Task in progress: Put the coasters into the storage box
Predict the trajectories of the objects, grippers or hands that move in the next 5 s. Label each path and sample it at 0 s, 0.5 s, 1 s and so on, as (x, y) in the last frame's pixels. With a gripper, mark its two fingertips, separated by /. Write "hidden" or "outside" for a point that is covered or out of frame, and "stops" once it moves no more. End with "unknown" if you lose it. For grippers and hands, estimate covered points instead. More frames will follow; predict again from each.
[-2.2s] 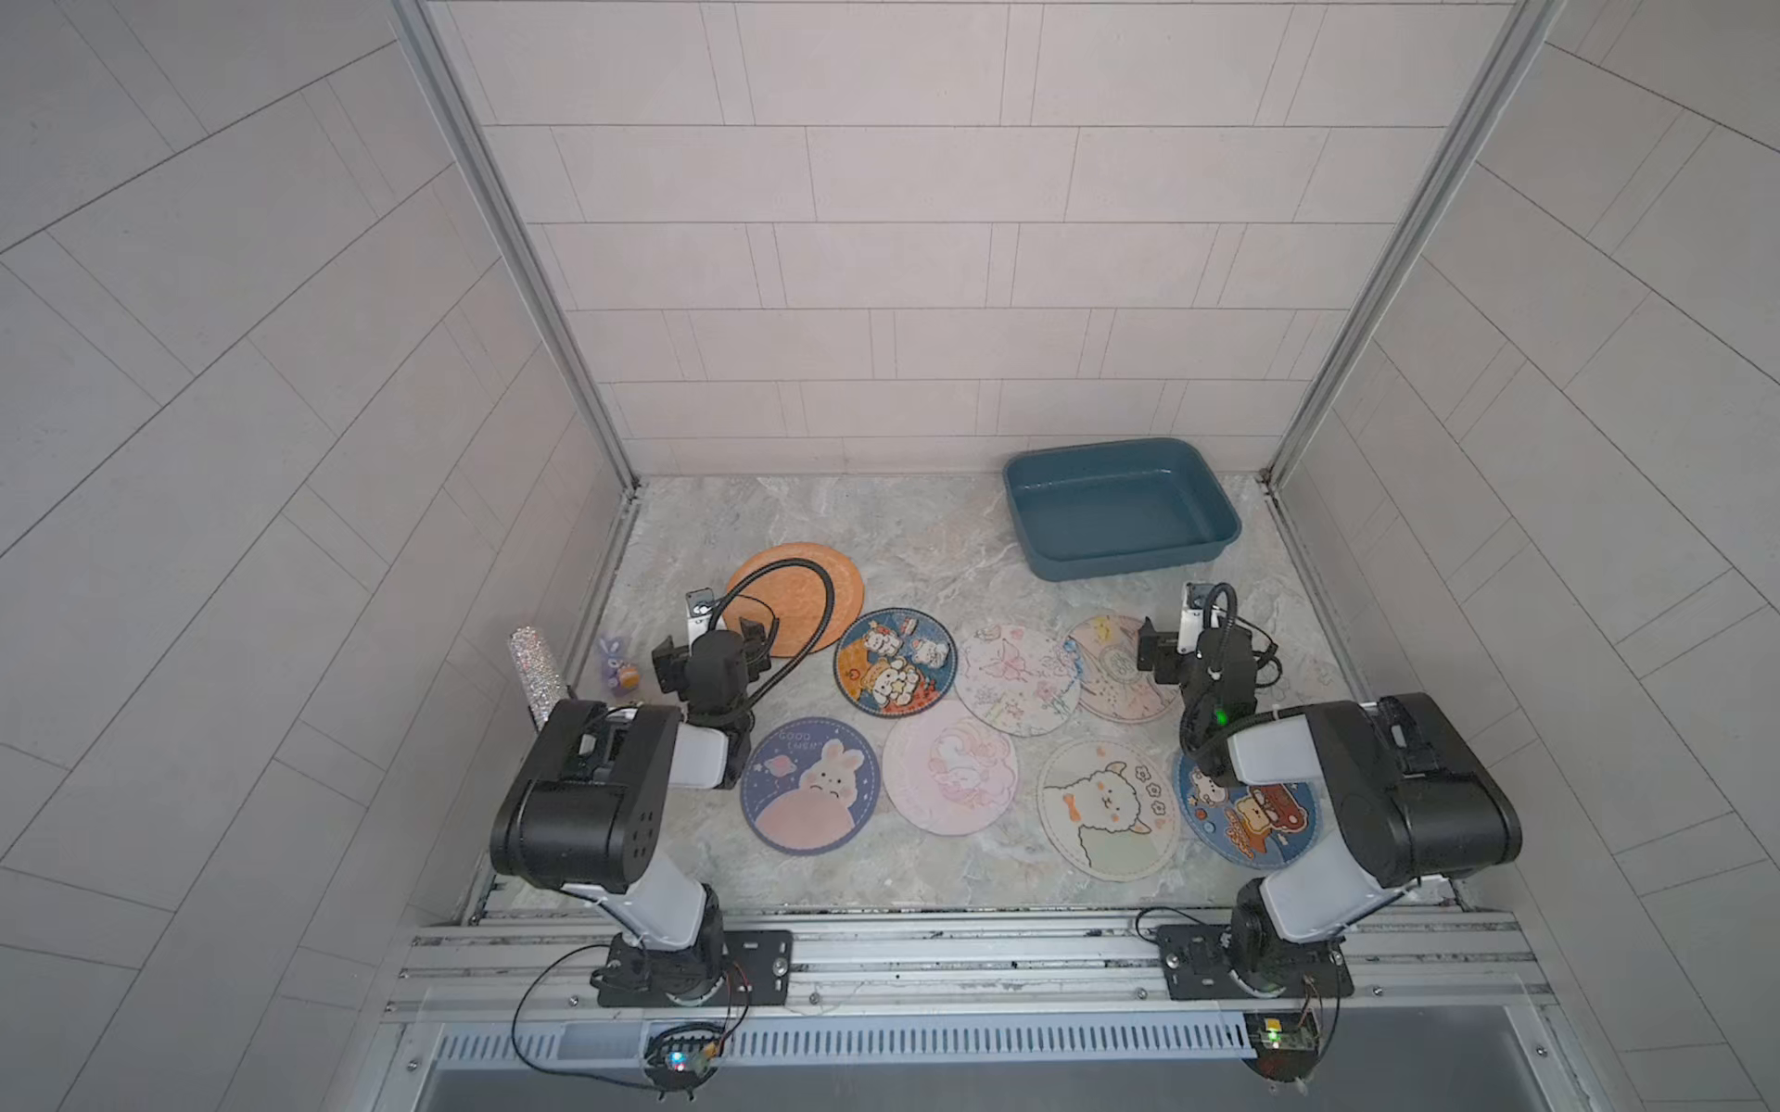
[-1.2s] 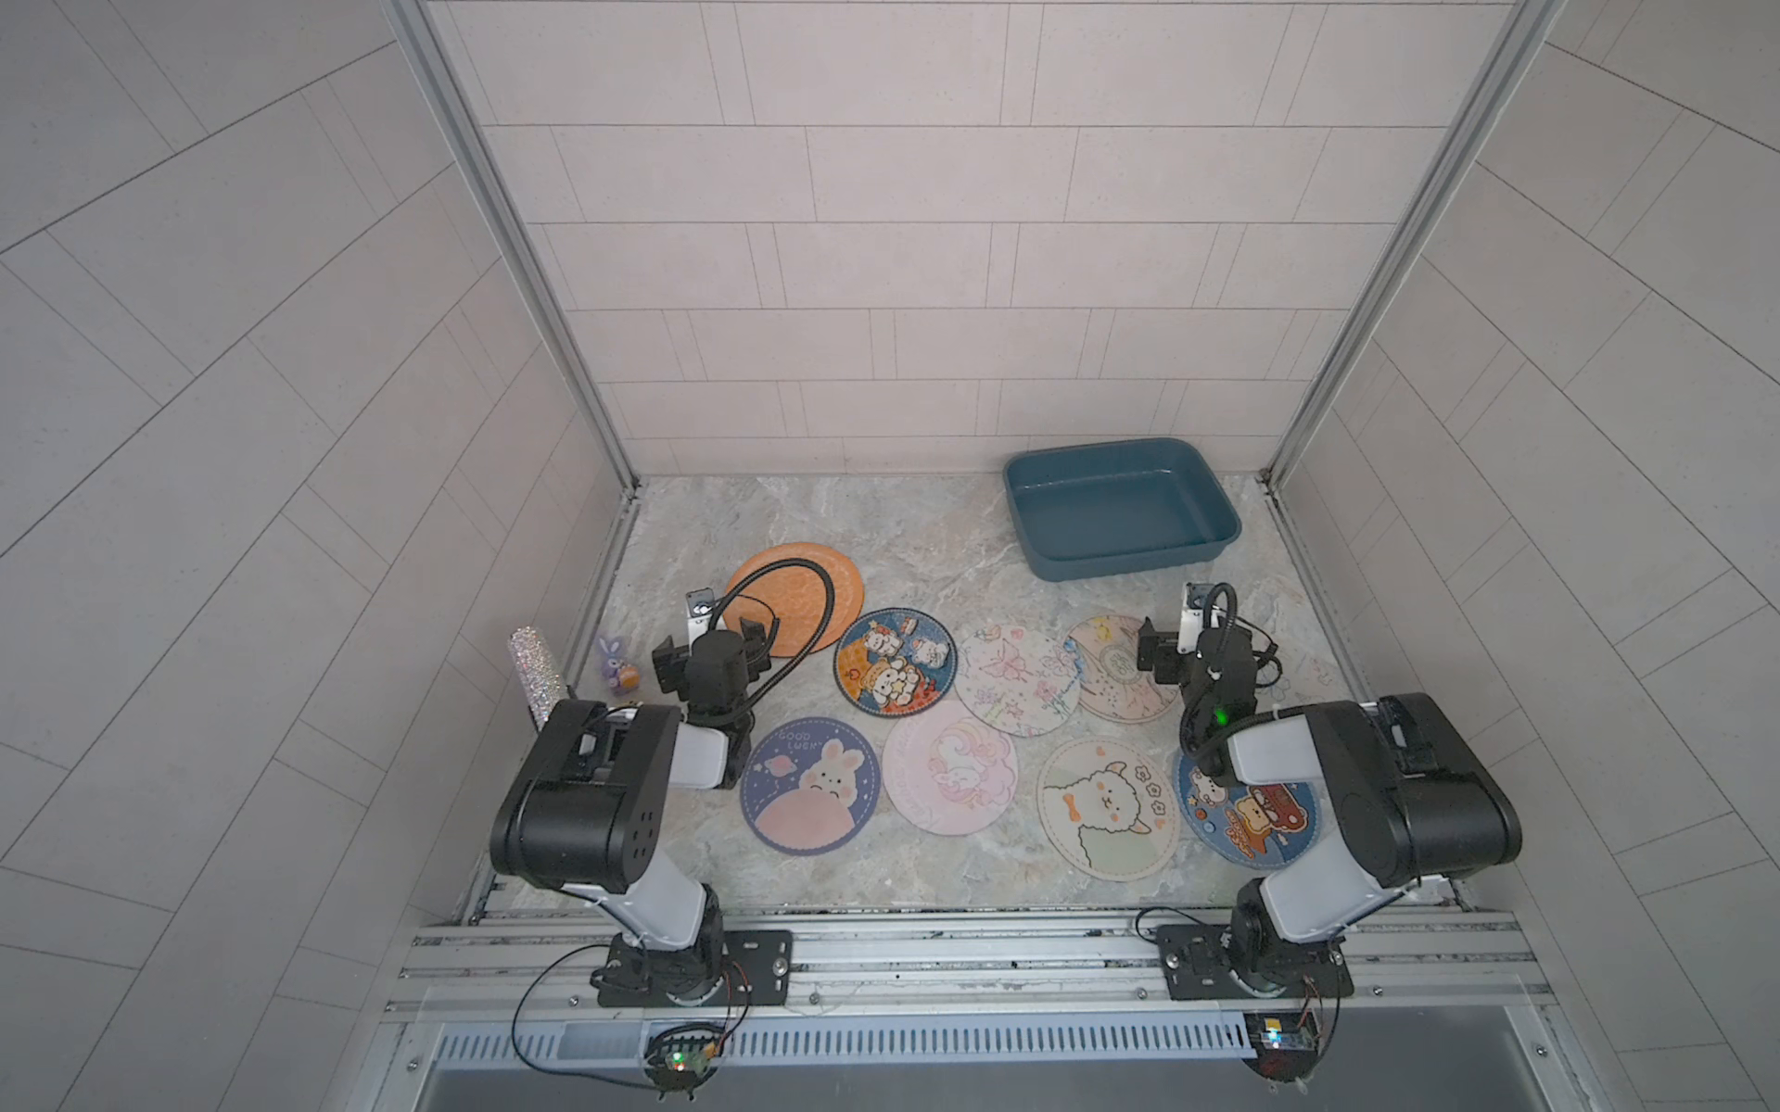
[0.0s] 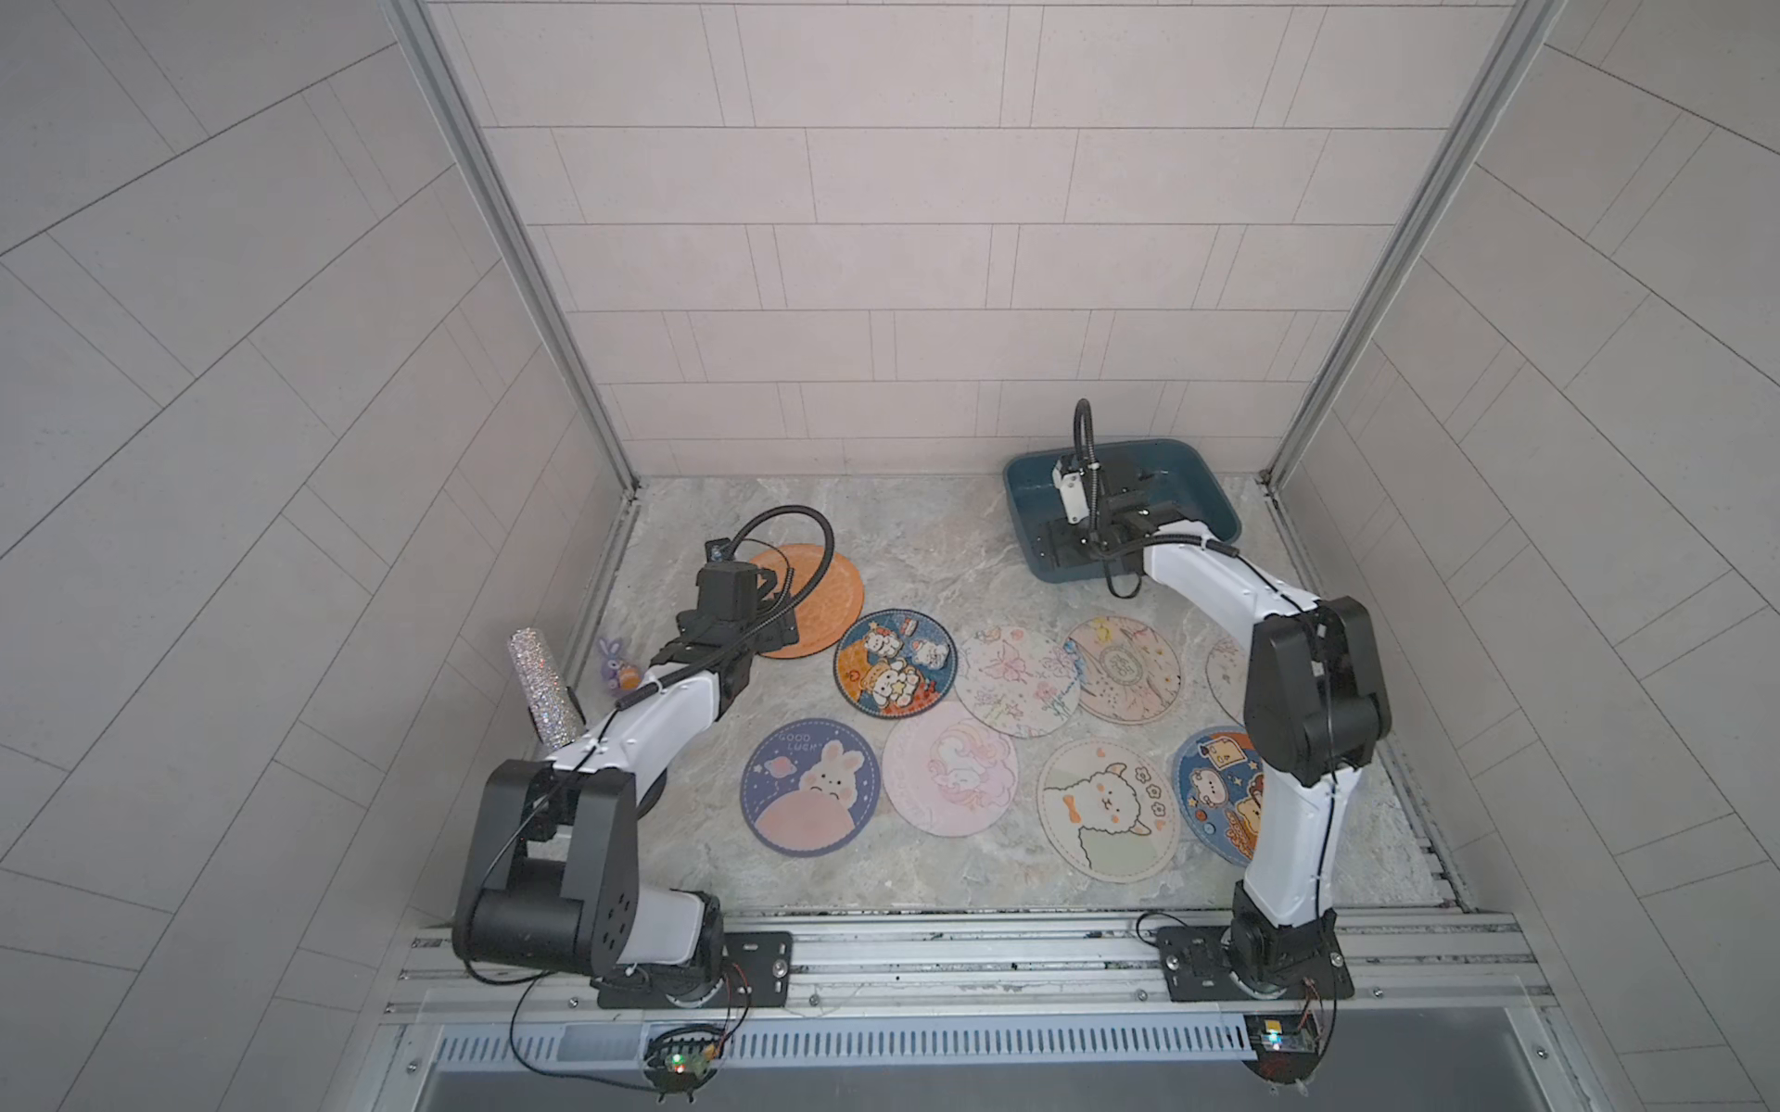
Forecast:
teal storage box: (1121, 506) (1117, 508) (1089, 515) (1062, 520) (1062, 520) (1062, 520) (1060, 520) (1037, 524) (1014, 528) stops
left gripper: (712, 634)/(793, 625) (768, 657)/(815, 635) (778, 659)/(815, 637) (784, 659)/(816, 637) (789, 659)/(818, 636) (794, 659)/(820, 634) (798, 659)/(823, 634) (802, 659)/(825, 632) (812, 659)/(829, 630) (834, 663)/(842, 626) (847, 668)/(850, 630)
right gripper: (1054, 548)/(1093, 567) (980, 553)/(994, 584) (939, 555)/(954, 586) (980, 533)/(995, 562) (1101, 500)/(1110, 526) (1148, 514)/(1154, 542) (1153, 528)/(1158, 556) (1131, 532)/(1136, 560) (1108, 533)/(1114, 562) (1097, 540)/(1102, 572) (1055, 592)/(1058, 629)

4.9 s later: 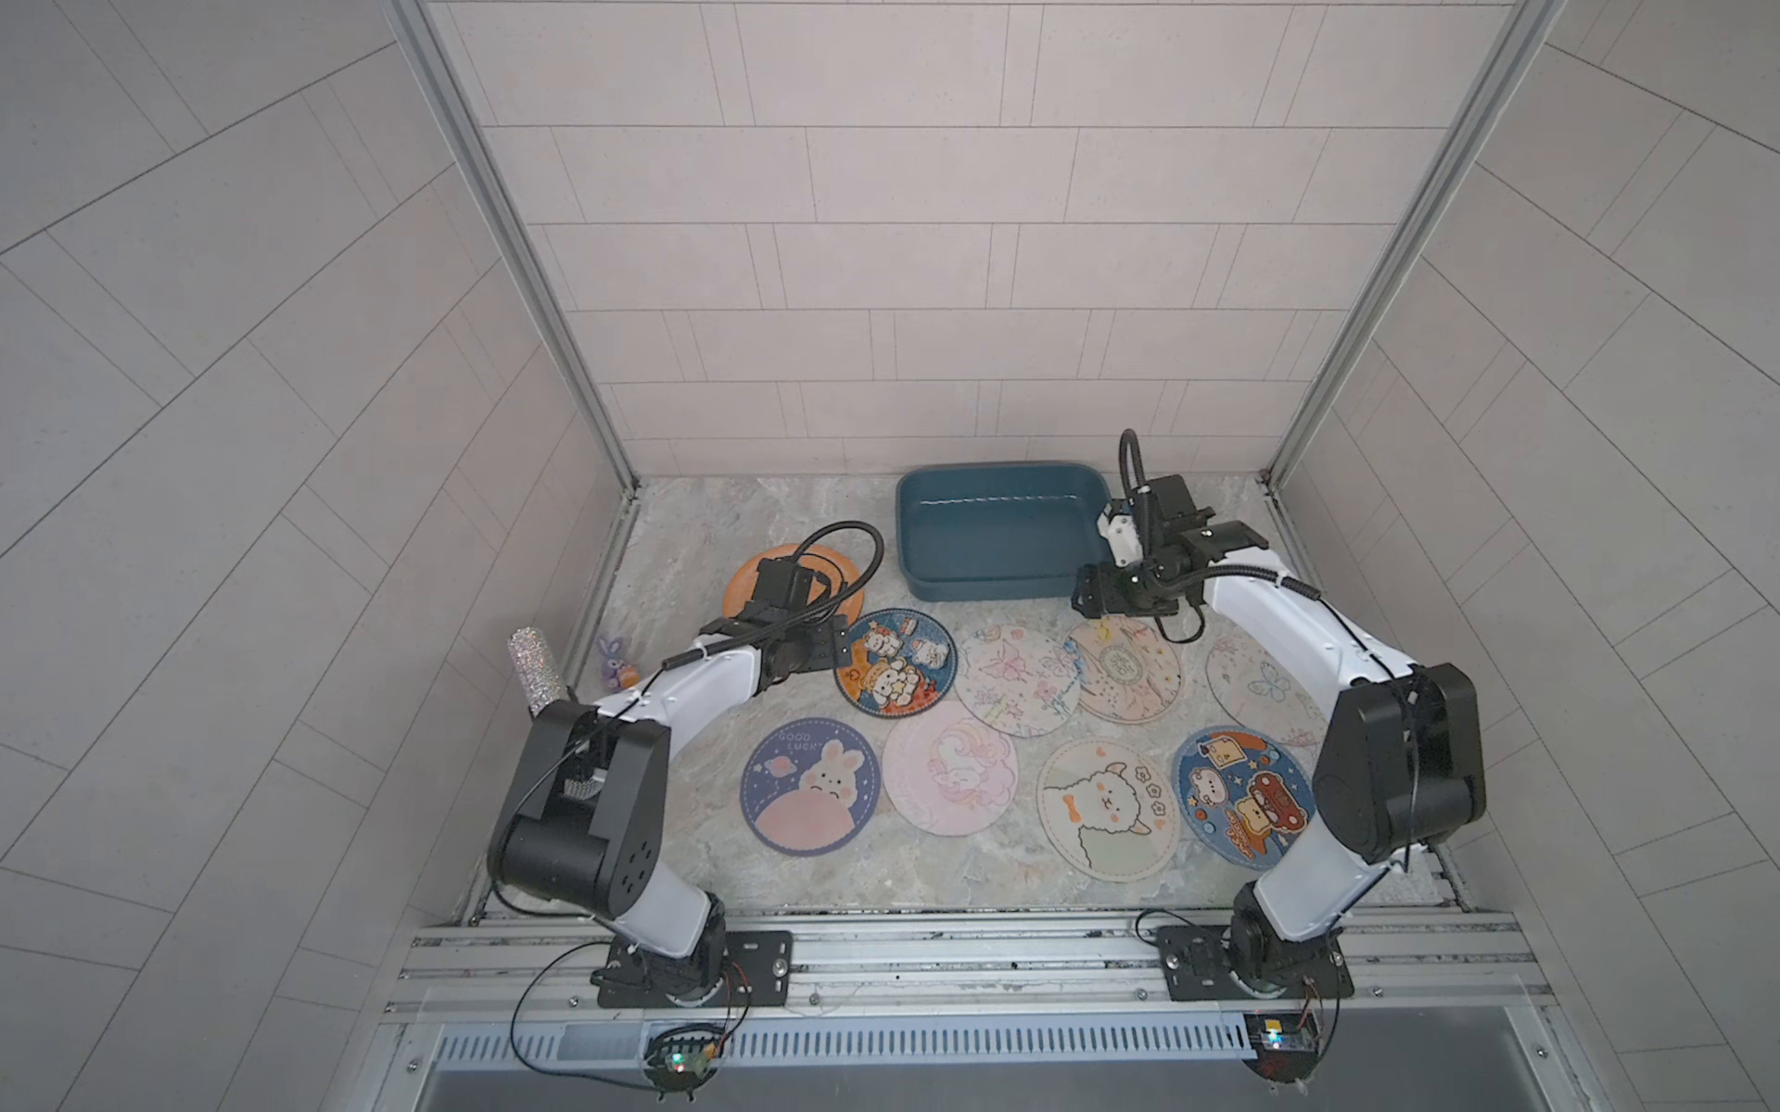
blue and orange cartoon coaster: (896, 662) (896, 662) (896, 662) (896, 662) (896, 662) (896, 661) (896, 659) (898, 657) (915, 625) (948, 539) (960, 500)
right gripper: (1079, 578)/(1082, 614) (972, 640)/(975, 676) (943, 642)/(946, 678) (931, 644)/(935, 676) (926, 645)/(932, 673) (925, 645)/(931, 669) (924, 649)/(929, 667) (928, 653)/(931, 664) (943, 623)/(946, 634) (976, 548)/(979, 559) (982, 506)/(985, 517)

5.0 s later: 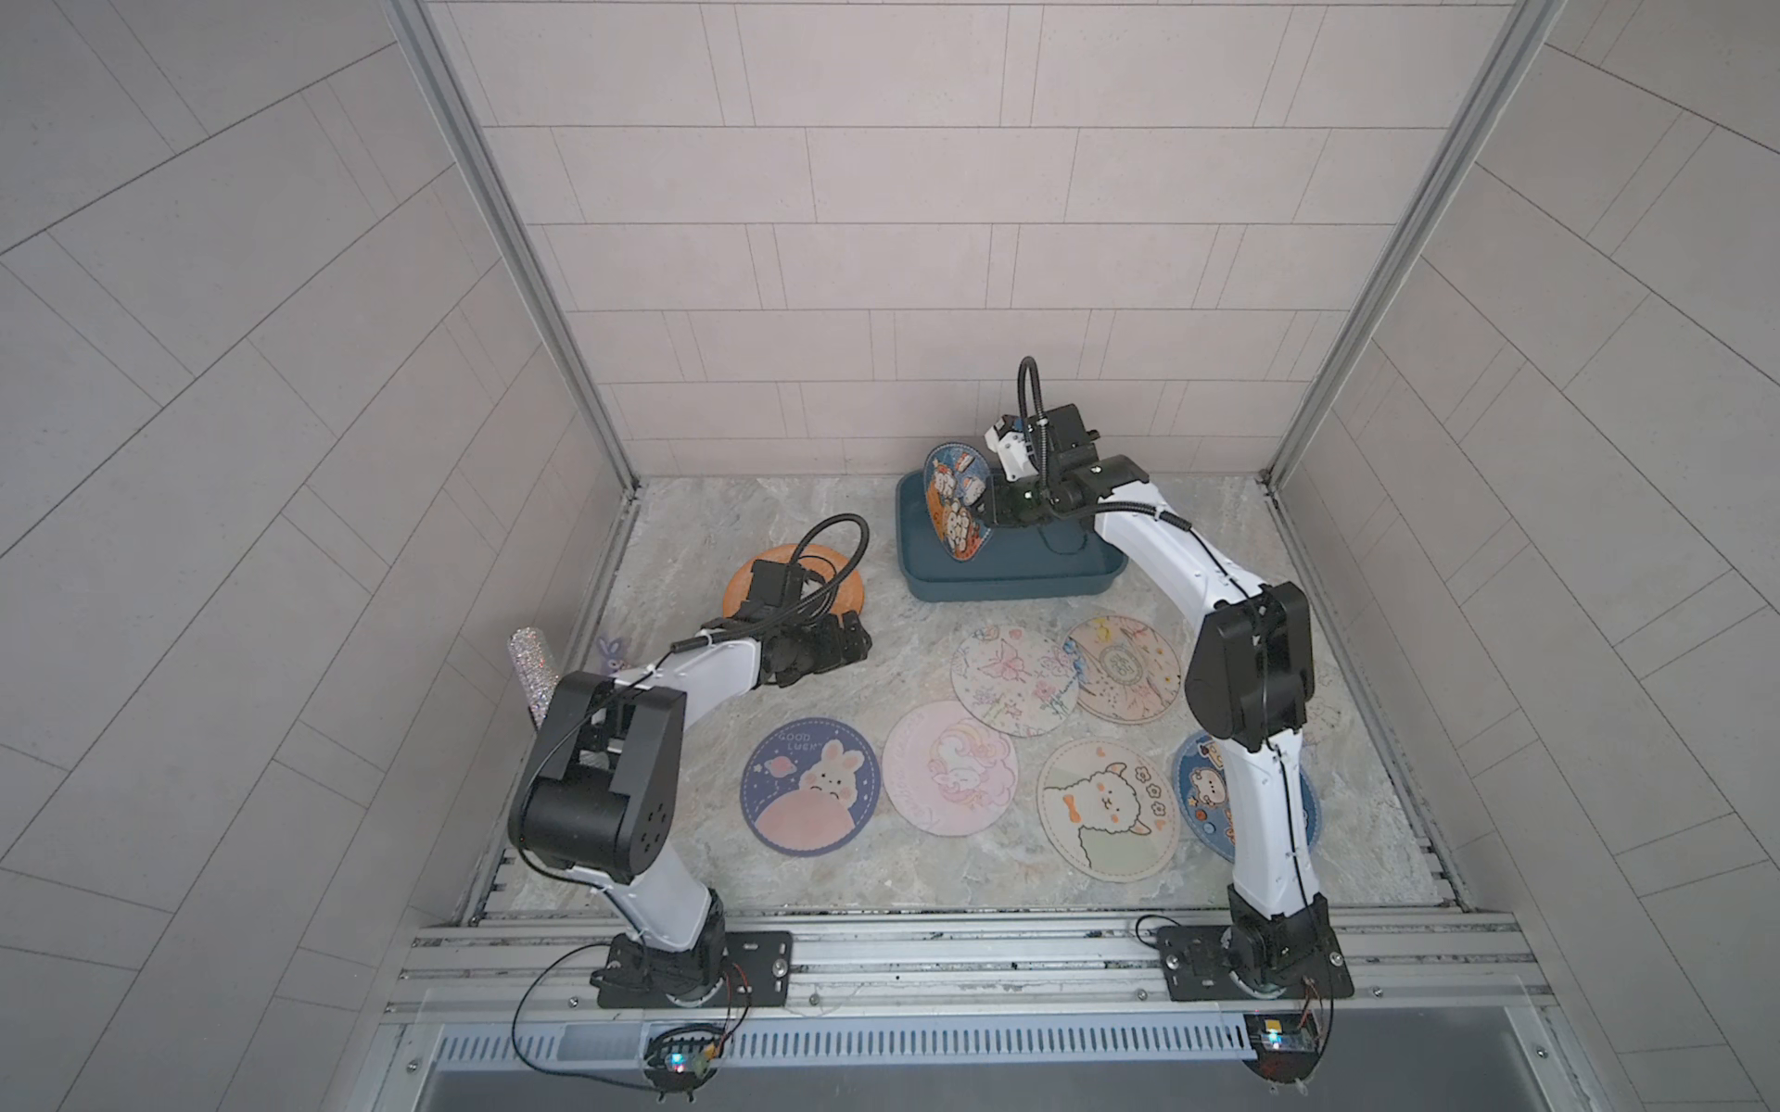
blue and orange cartoon coaster: (960, 500) (977, 521) (1001, 545) stops
left gripper: (871, 653)/(859, 620) (870, 653)/(859, 620) (869, 655)/(860, 621) (899, 669)/(891, 630) (948, 680)/(942, 641) (964, 673)/(959, 637) (974, 670)/(969, 637) (978, 668)/(973, 637) (979, 667)/(973, 637) (975, 671)/(969, 638) (964, 672)/(957, 637)
right gripper: (982, 506)/(985, 517) (998, 514)/(1001, 527) (1016, 517)/(1021, 543) (1042, 547)/(1044, 578) (1074, 644)/(1069, 680) (1066, 651)/(1060, 684) (1063, 651)/(1055, 682) (1056, 653)/(1050, 679) (1050, 664)/(1049, 678) (1050, 659)/(1050, 669) (1050, 637)/(1051, 646)

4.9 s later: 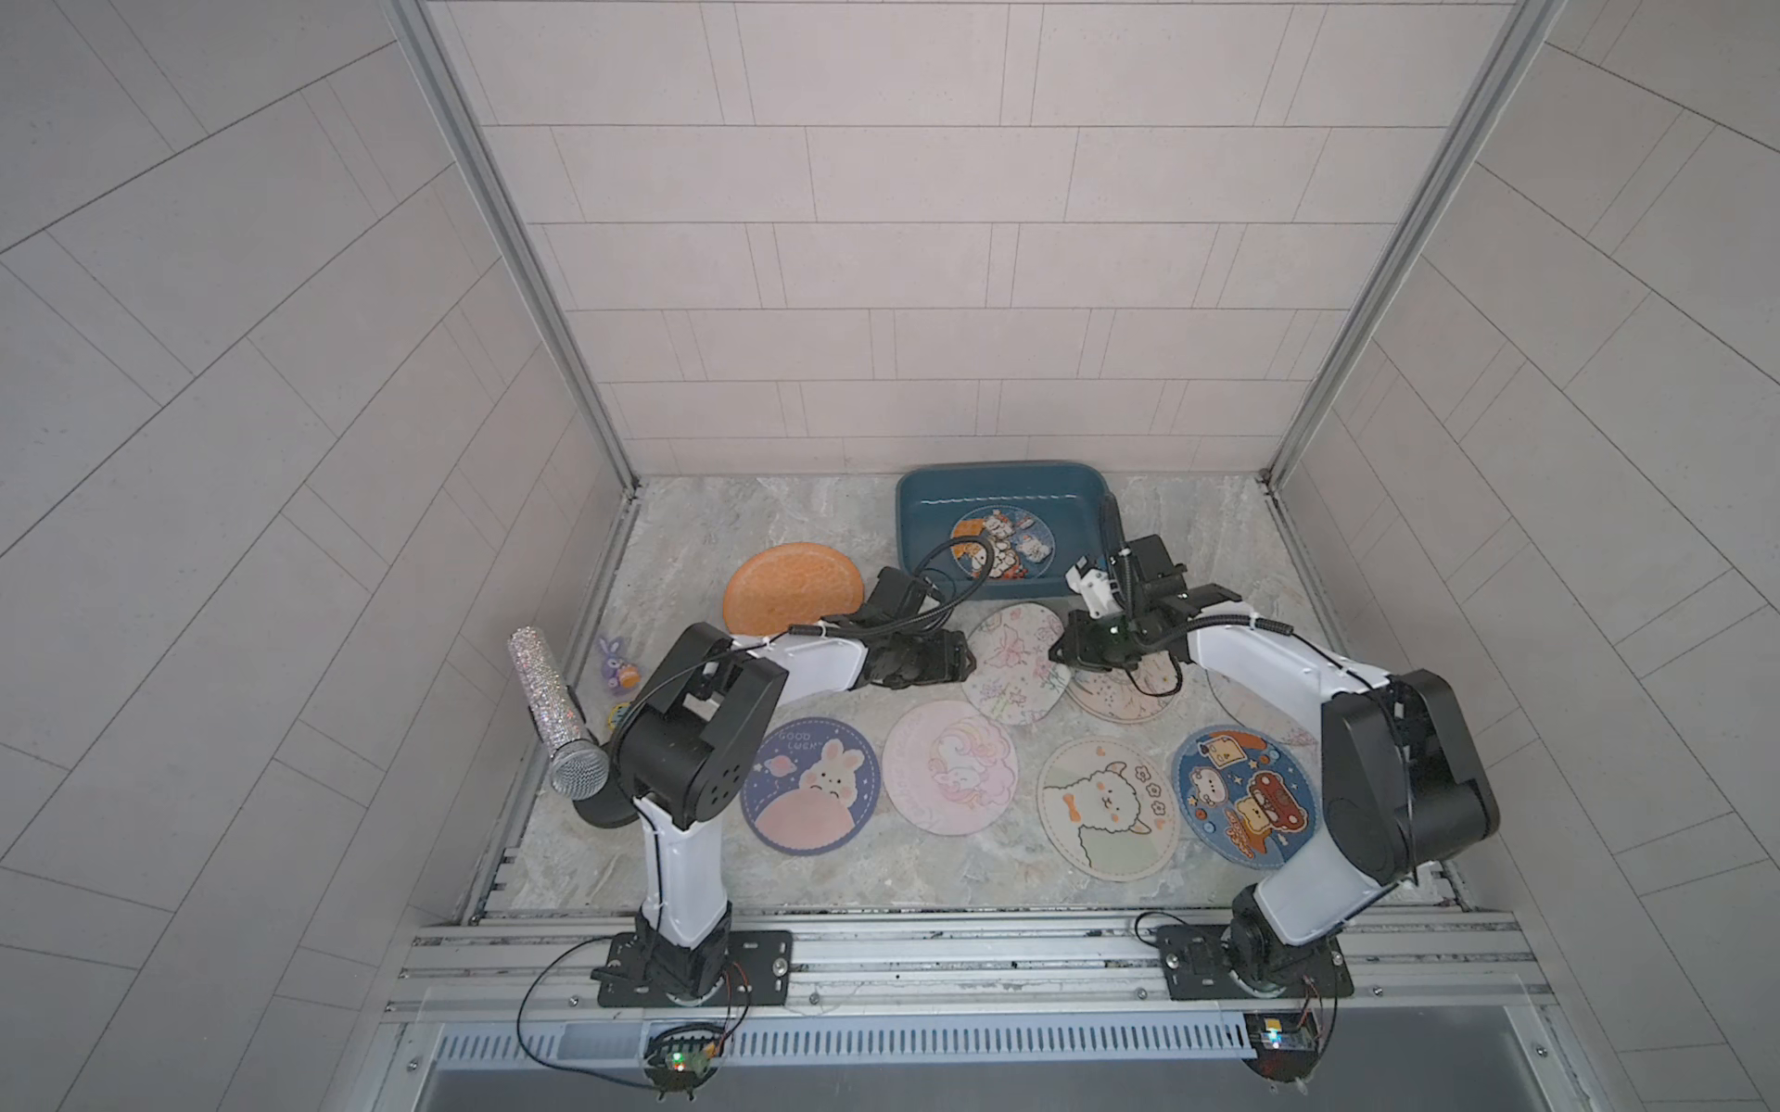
white floral coaster: (1018, 664) (1043, 592) (1001, 517) (971, 505) (985, 532) (998, 542) stops
left gripper: (971, 676)/(965, 639) (937, 659)/(926, 625) (932, 664)/(918, 631) (926, 664)/(914, 631) (923, 667)/(910, 632) (914, 679)/(904, 642) (914, 709)/(907, 669) (923, 737)/(918, 695) (929, 743)/(926, 703) (934, 750)/(934, 711) (937, 751)/(937, 714)
right gripper: (1051, 651)/(1051, 659) (1046, 584)/(1049, 592) (1010, 503)/(1012, 512) (989, 495)/(992, 503) (1010, 510)/(1012, 525) (1027, 517)/(1026, 545) (1042, 579)/(1037, 615) (1039, 668)/(1033, 707) (1020, 697)/(1016, 736) (1002, 726)/(1000, 765) (1001, 728)/(996, 762)

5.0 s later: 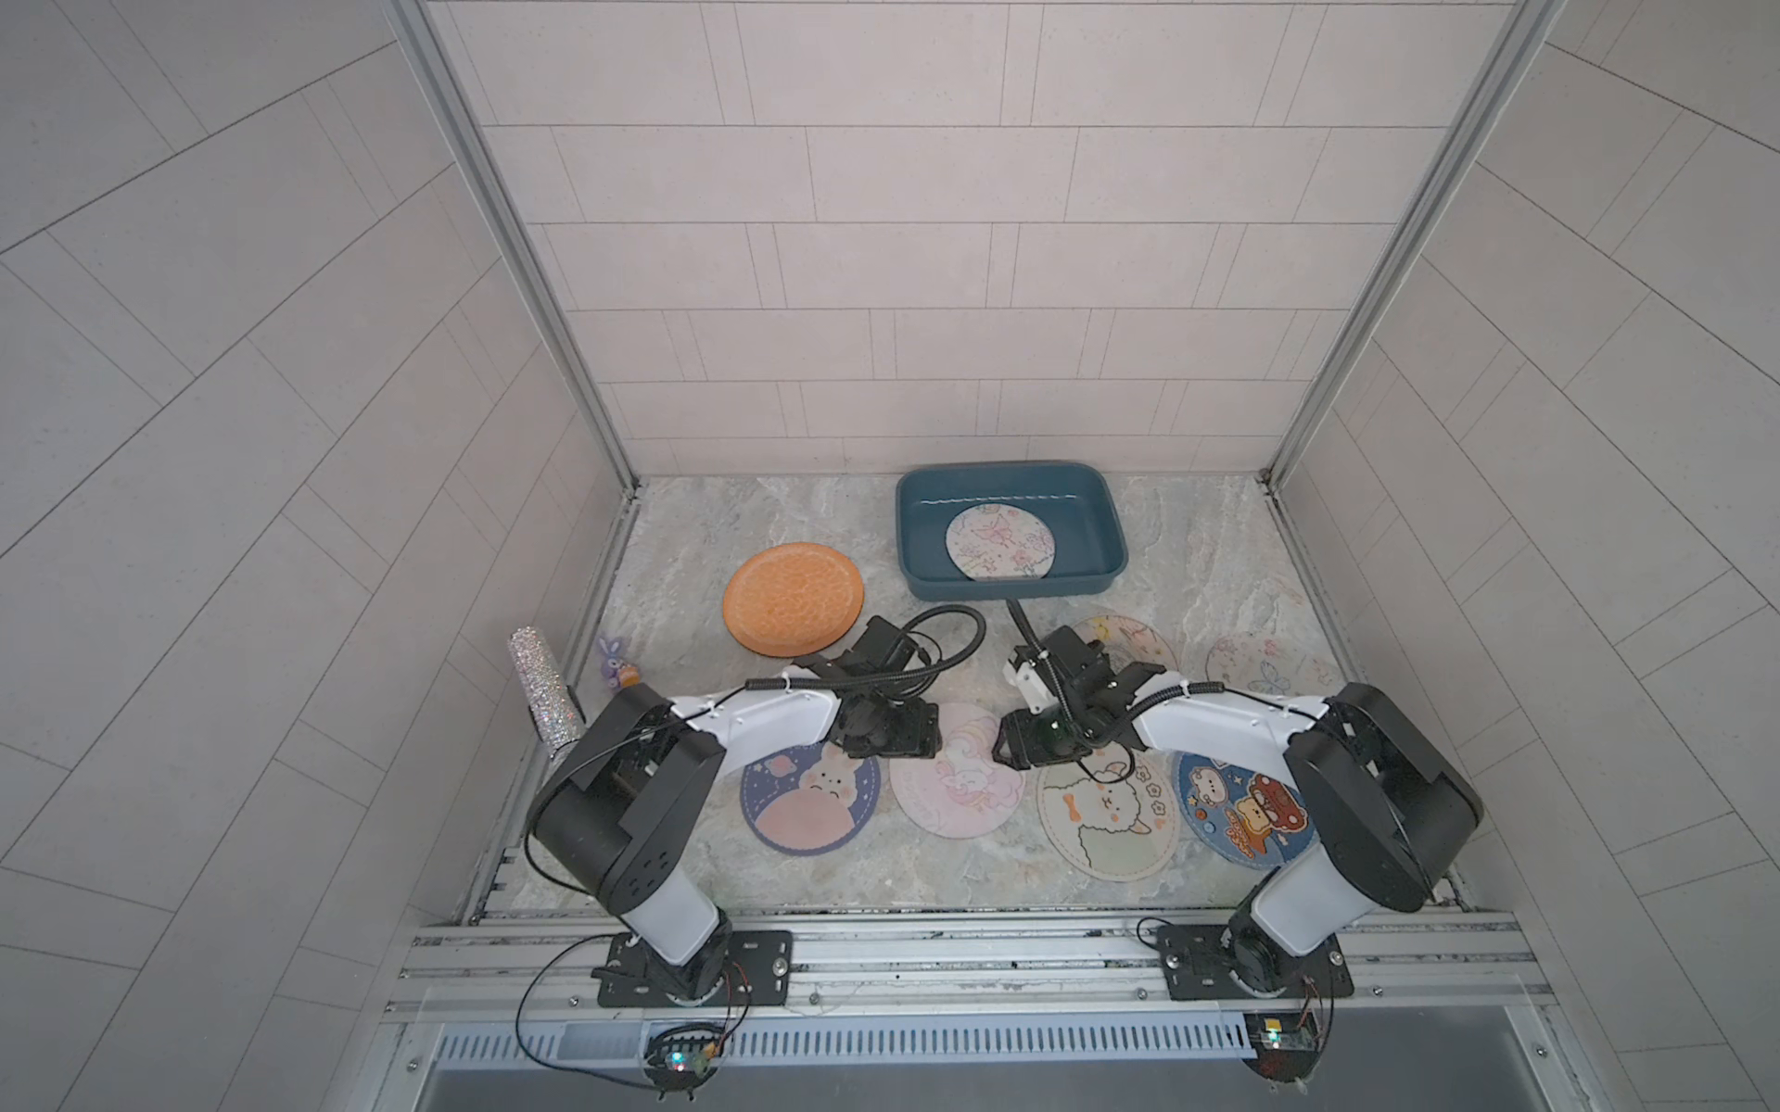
pink coaster: (957, 767) (949, 769) (947, 769) (951, 772) (958, 687) (977, 560) (991, 509) (976, 536) (953, 542) stops
left gripper: (937, 751)/(937, 714) (936, 752)/(936, 717) (931, 753)/(932, 725) (922, 751)/(924, 738) (941, 664)/(944, 653) (959, 550)/(961, 539) (971, 504)/(971, 493) (941, 530)/(946, 516) (938, 534)/(955, 511) (939, 539)/(951, 512) (933, 568)/(924, 530)
right gripper: (1001, 728)/(996, 762) (1000, 727)/(995, 759) (1005, 722)/(999, 756) (1021, 713)/(1013, 749) (1039, 689)/(1023, 725) (1045, 678)/(1025, 714) (1051, 669)/(1028, 705) (1051, 664)/(1029, 700) (1065, 660)/(1044, 694) (1102, 642)/(1084, 678) (1154, 620)/(1138, 656)

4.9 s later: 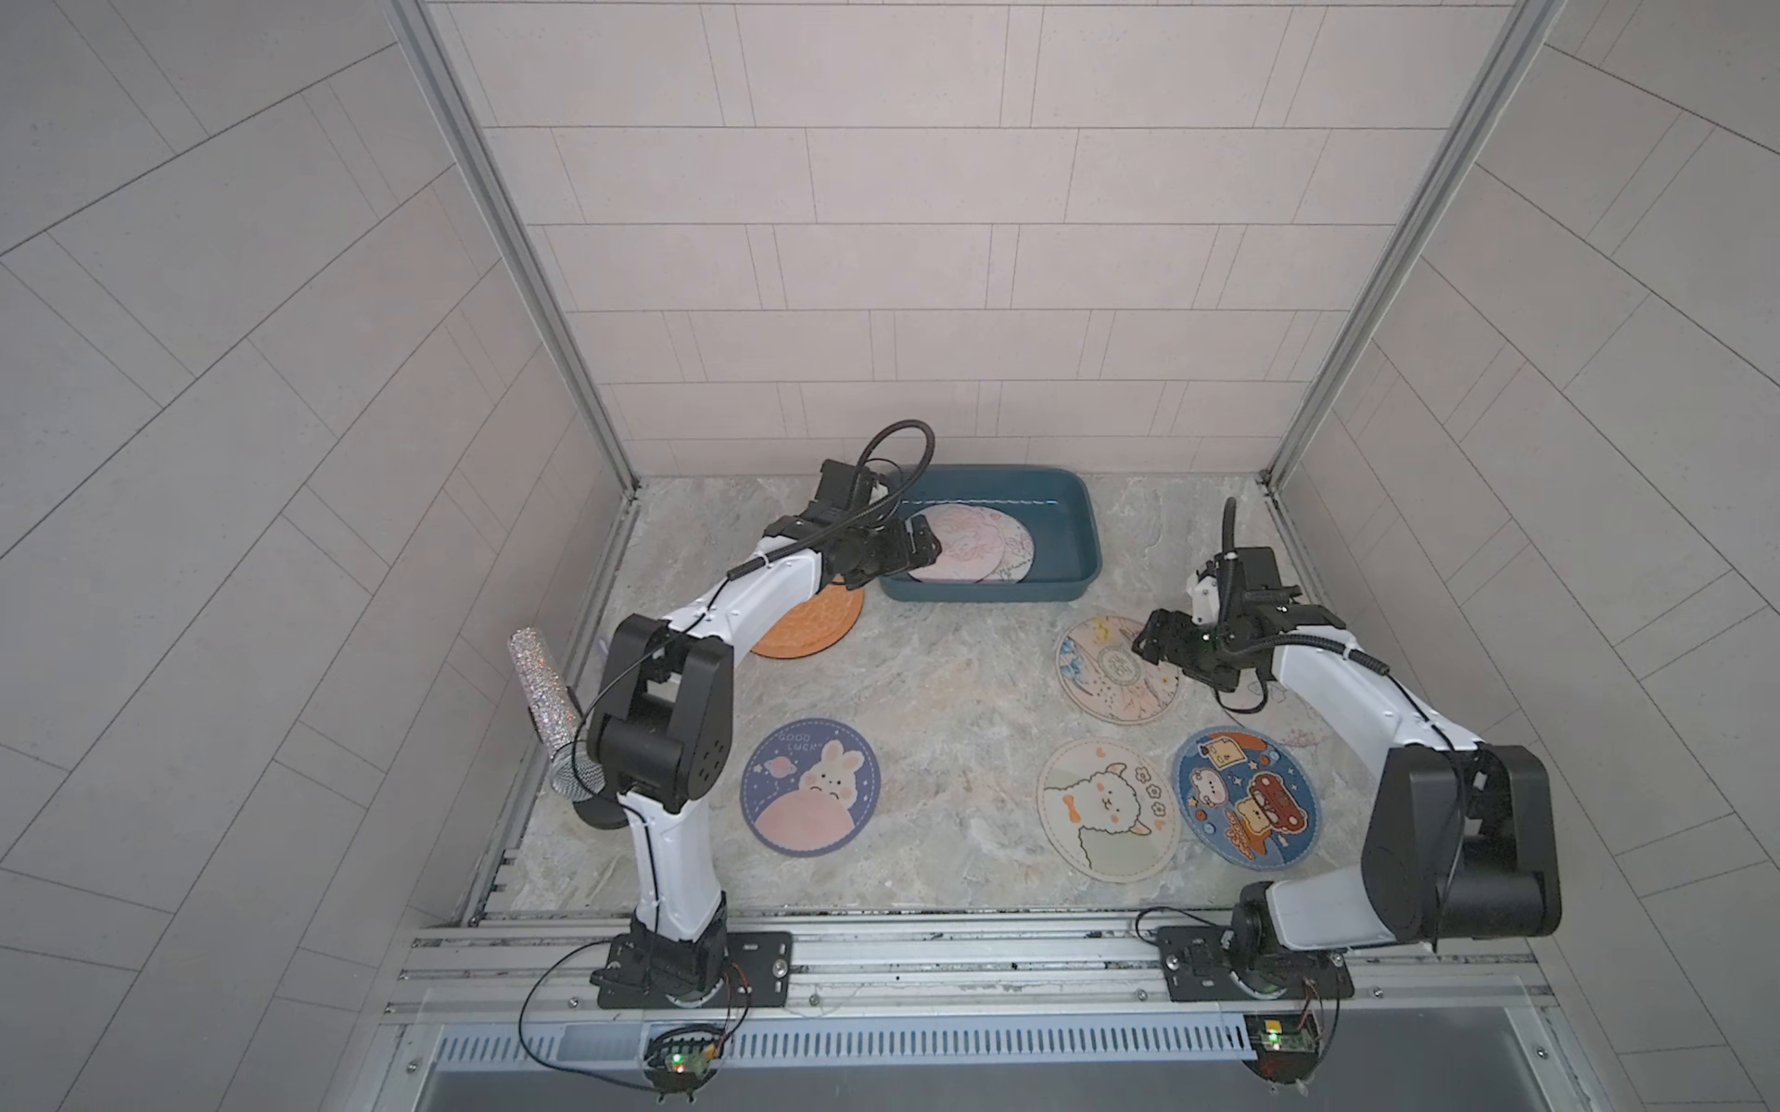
beige patterned coaster: (1118, 667) (1118, 667) (1111, 665) (1102, 662) (1085, 661) (1069, 659) (1061, 660) (1037, 664) (1007, 670) stops
left gripper: (934, 562)/(926, 523) (929, 595)/(915, 559) (927, 595)/(913, 559) (929, 602)/(914, 566) (945, 625)/(930, 588) (968, 656)/(958, 617) (977, 661)/(969, 622) (978, 658)/(970, 620) (975, 657)/(969, 622) (980, 658)/(974, 631) (982, 659)/(976, 637)
right gripper: (1151, 617)/(1135, 653) (1165, 631)/(1149, 667) (1154, 624)/(1137, 663) (1146, 623)/(1133, 662) (1132, 627)/(1121, 666) (1115, 630)/(1106, 669) (1104, 621)/(1095, 663) (1070, 616)/(1063, 658) (1046, 638)/(1040, 678) stops

